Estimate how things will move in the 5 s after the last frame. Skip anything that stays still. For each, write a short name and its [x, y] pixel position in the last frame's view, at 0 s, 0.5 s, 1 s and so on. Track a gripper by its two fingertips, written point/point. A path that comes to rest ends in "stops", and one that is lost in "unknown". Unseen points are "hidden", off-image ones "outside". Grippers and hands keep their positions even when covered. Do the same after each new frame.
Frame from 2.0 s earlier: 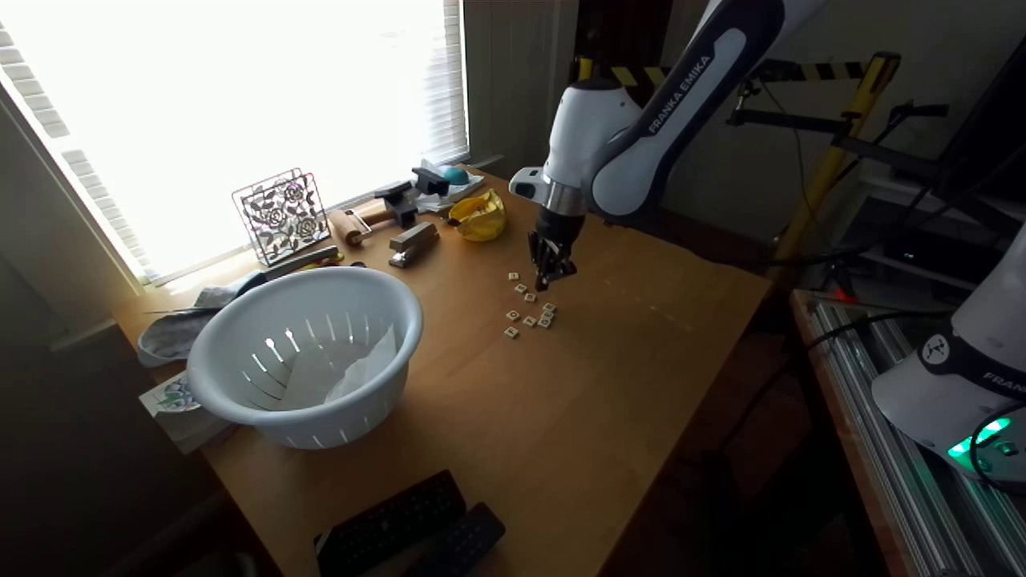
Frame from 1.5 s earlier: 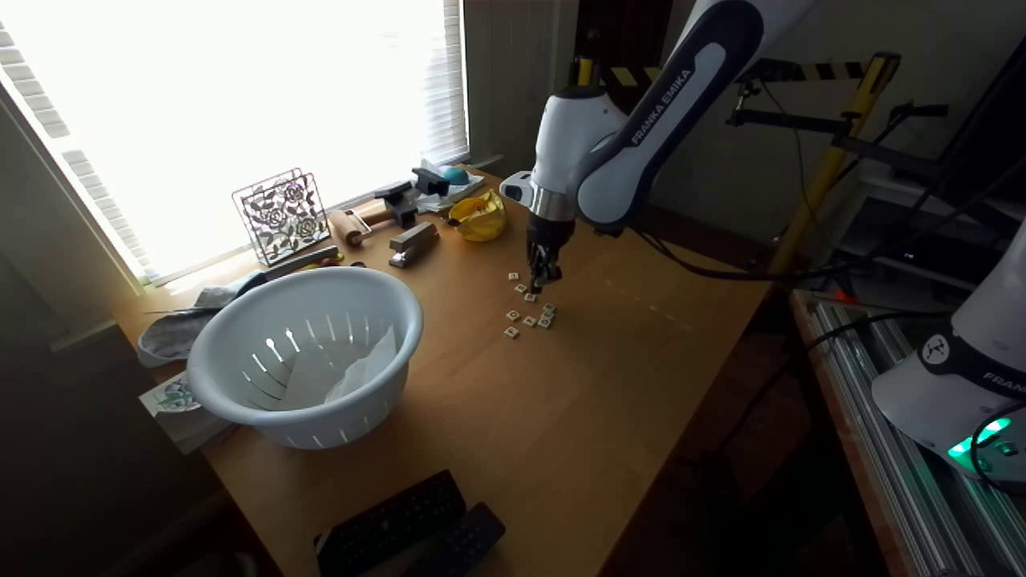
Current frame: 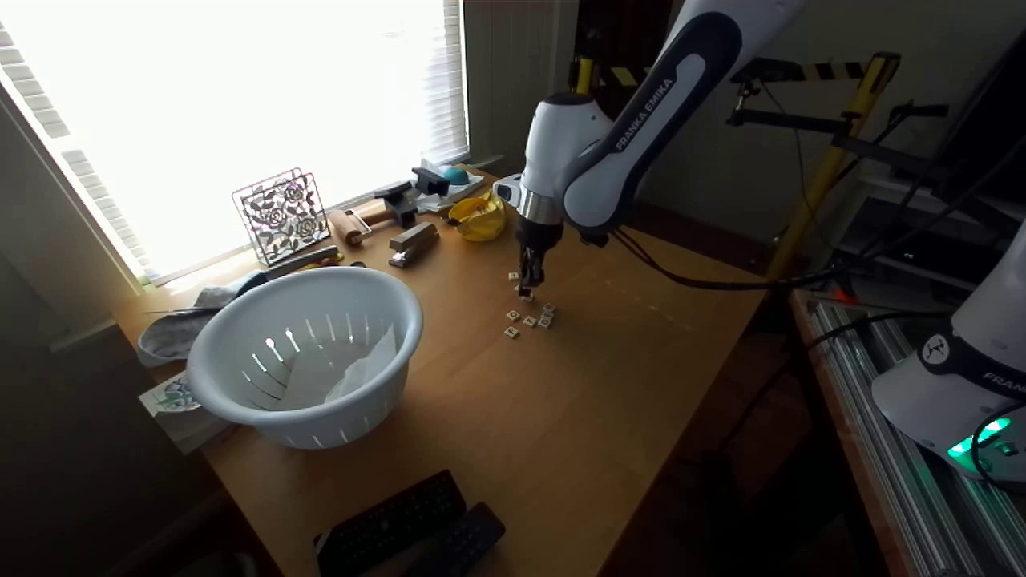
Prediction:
small cream letter tile: [529, 297] [530, 297] [531, 298] [534, 298] [540, 300] [546, 302] stops
gripper: [524, 294]/[524, 295] [527, 296]/[527, 296] [528, 296]/[528, 296] [533, 296]/[533, 296] [541, 298]/[541, 299] [546, 300]/[546, 301] stops

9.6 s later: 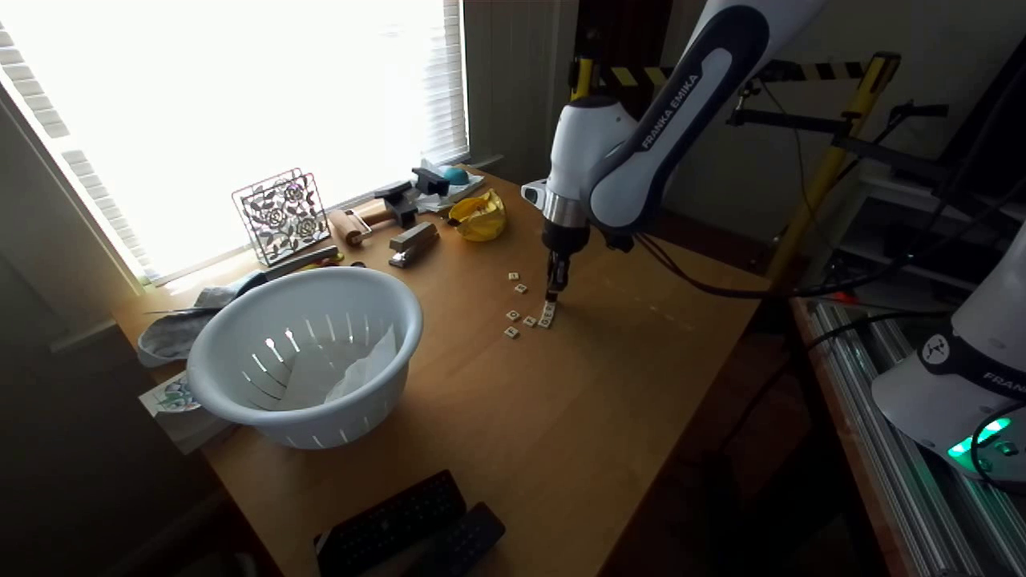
small cream letter tile: [519, 287] [519, 287] [519, 287] [519, 287] [519, 287] [519, 287] [519, 287] [520, 289] [531, 291] [542, 293] [546, 292]
gripper: [551, 299]/[551, 299] [548, 293]/[548, 293] [536, 276]/[536, 277] [524, 269]/[524, 269] [521, 280]/[521, 280] [520, 286]/[520, 286] [519, 286]/[519, 287] [519, 287]/[519, 288] [530, 290]/[530, 291] [541, 292]/[541, 292] [546, 291]/[546, 291]

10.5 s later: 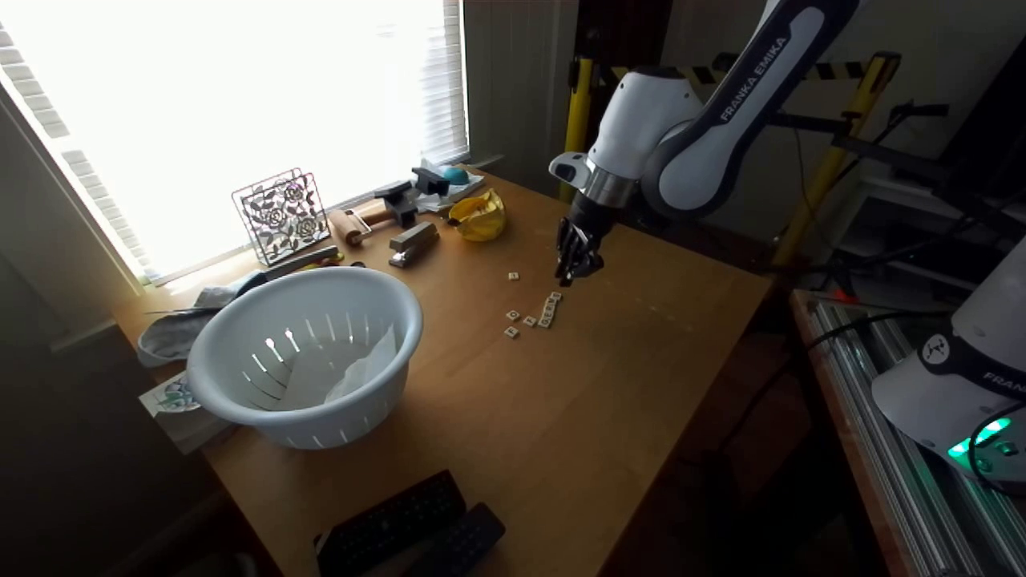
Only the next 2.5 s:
gripper: [559, 278]/[563, 285] [564, 263]/[575, 285] [569, 245]/[580, 273] [575, 241]/[587, 268] [575, 241]/[587, 268] unknown

